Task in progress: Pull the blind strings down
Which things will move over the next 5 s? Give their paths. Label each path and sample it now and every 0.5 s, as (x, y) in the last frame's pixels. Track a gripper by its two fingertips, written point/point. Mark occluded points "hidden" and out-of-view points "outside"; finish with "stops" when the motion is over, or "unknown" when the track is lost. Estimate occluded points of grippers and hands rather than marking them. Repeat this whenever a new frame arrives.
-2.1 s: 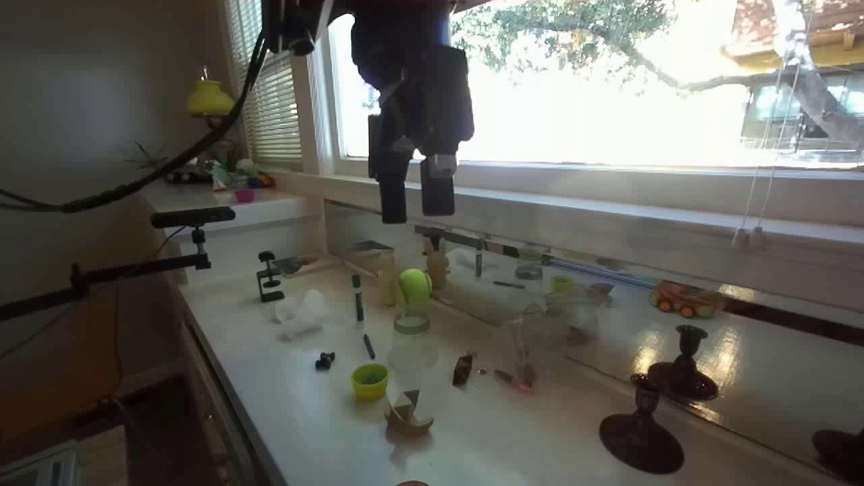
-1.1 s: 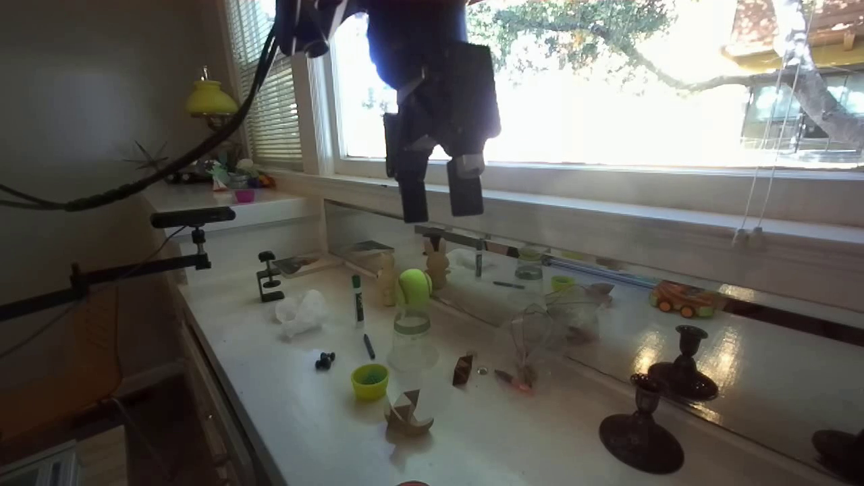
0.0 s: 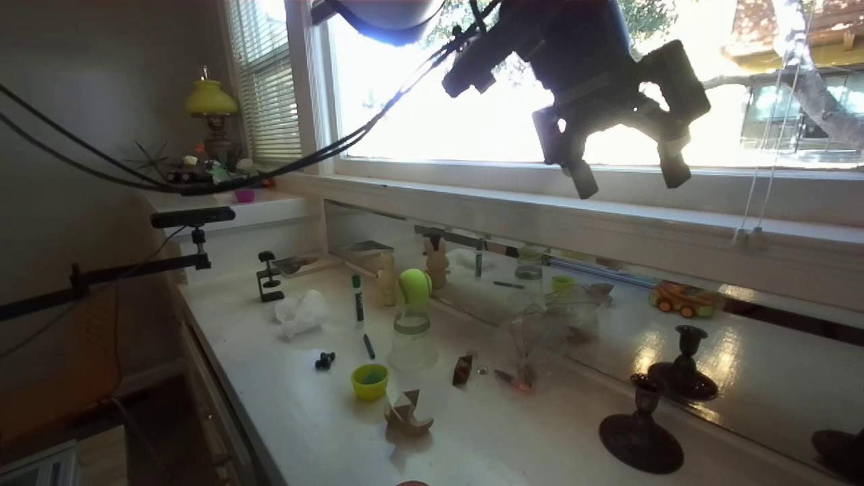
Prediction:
white blind strings with tassels: (772, 135) (772, 135) (772, 135) (772, 135) (772, 135) (774, 135) (776, 135) (777, 135) (794, 137) (803, 138) (795, 141)
gripper: (676, 184)/(592, 197) (704, 172)/(615, 186) (723, 170)/(631, 184) (767, 171)/(673, 175) (814, 159)/(711, 164) (850, 150)/(739, 156) (863, 153)/(750, 158) outside/(782, 161) (845, 160)/(815, 162) (832, 160)/(831, 160) (811, 192)/(810, 192)

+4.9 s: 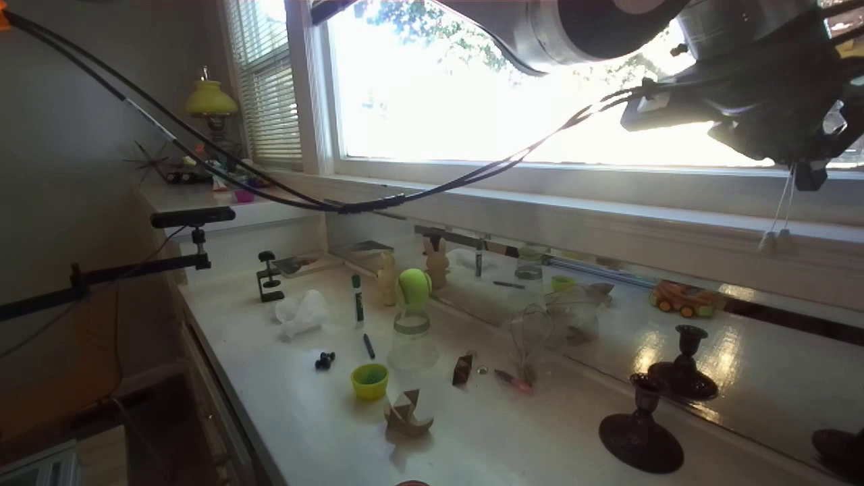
white blind strings with tassels: (797, 140) (788, 142) (781, 140) (775, 135) (775, 135) (776, 135) (776, 135) (777, 136) (777, 137) (777, 140) (776, 145)
gripper: (816, 185)/(815, 185) (794, 228)/(793, 228) (828, 219)/(786, 218) outside/(771, 144) outside/(774, 84) outside/(765, 67) outside/(788, 62) (804, 74)/(799, 75) (806, 76)/(803, 77) (801, 83)/(799, 83) (803, 100)/(800, 101)

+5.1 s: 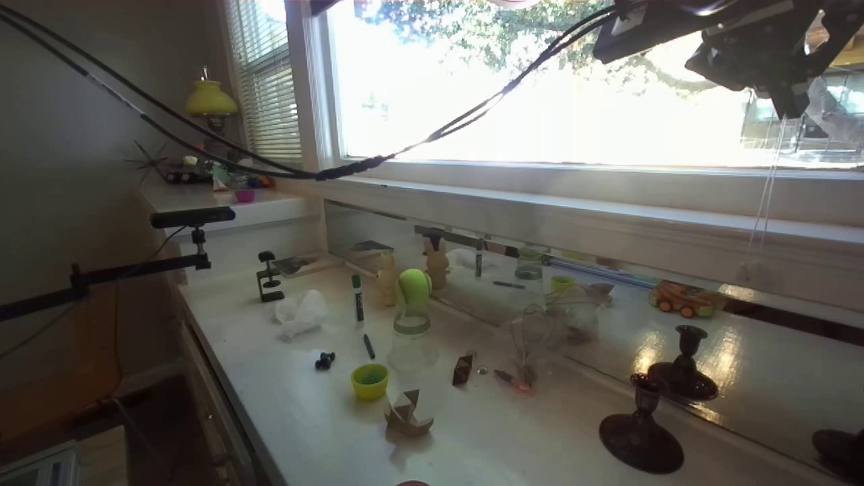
white blind strings with tassels: (776, 146) (767, 162) (749, 182) (743, 202) (736, 223) (752, 190) (757, 174) (758, 173) (761, 173) stops
gripper: (798, 113)/(796, 114) (784, 143)/(782, 143) (760, 188)/(758, 187) (759, 198)/(757, 198) (733, 313)/(691, 298) (753, 330)/(664, 297) (764, 226)/(667, 214) (836, 118)/(718, 133) (840, 106)/(726, 122) (831, 121)/(739, 132) (806, 134)/(773, 137)

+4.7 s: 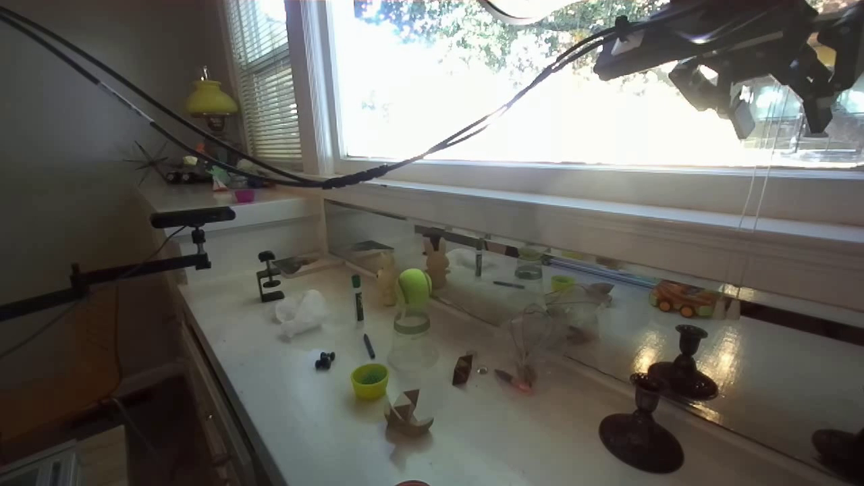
white blind strings with tassels: (764, 173) (767, 173) (770, 175) (767, 178) (757, 189) (751, 198) (762, 196) (772, 195) (769, 200) (766, 205) (759, 211)
gripper: (823, 126)/(750, 134) (796, 136)/(784, 137) (793, 139)/(790, 139) (787, 149)/(784, 149) (772, 175)/(769, 175) (763, 196)/(761, 196) (775, 193)/(773, 193) (799, 147)/(796, 147) (810, 59)/(807, 60) (784, 187)/(781, 187) (782, 192)/(779, 192)

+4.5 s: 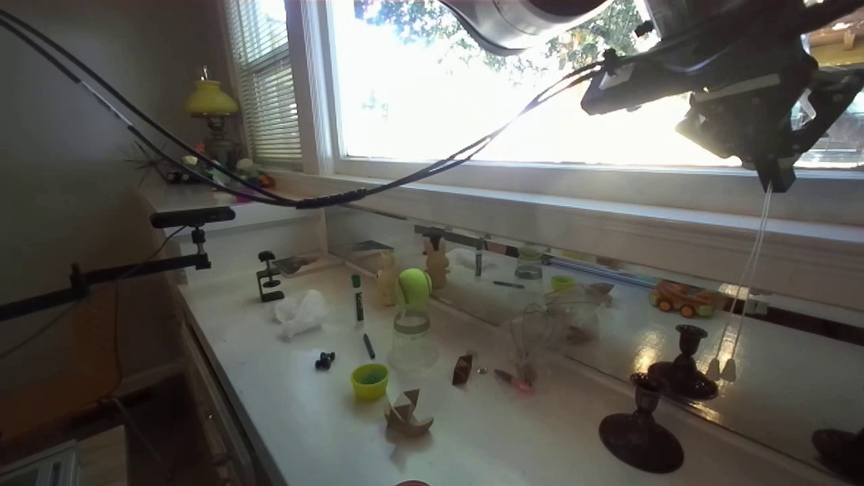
white blind strings with tassels: (765, 205) (759, 211) (752, 218) (746, 226) (737, 232) (740, 230) (756, 224) (772, 217) (770, 209) (756, 204) (770, 209)
gripper: (784, 188)/(781, 188) (781, 193)/(778, 193) (774, 209)/(771, 208) (755, 246)/(753, 246) (744, 257)/(742, 257) (746, 253)/(744, 253) (763, 213)/(759, 213) (806, 151)/(744, 159) (833, 142)/(721, 158) (831, 151)/(718, 164) (781, 120)/(675, 141)

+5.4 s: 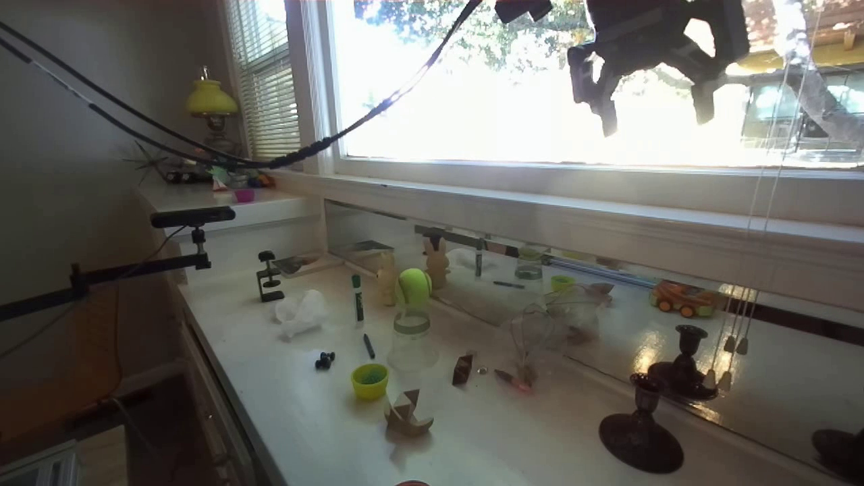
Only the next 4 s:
gripper: (706, 124)/(618, 137) (679, 118)/(596, 133) (624, 140)/(557, 145) (552, 162)/(503, 160) (500, 185)/(461, 178) (465, 179)/(432, 172) (457, 173)/(421, 173) (455, 166)/(414, 167) (456, 164)/(415, 166)

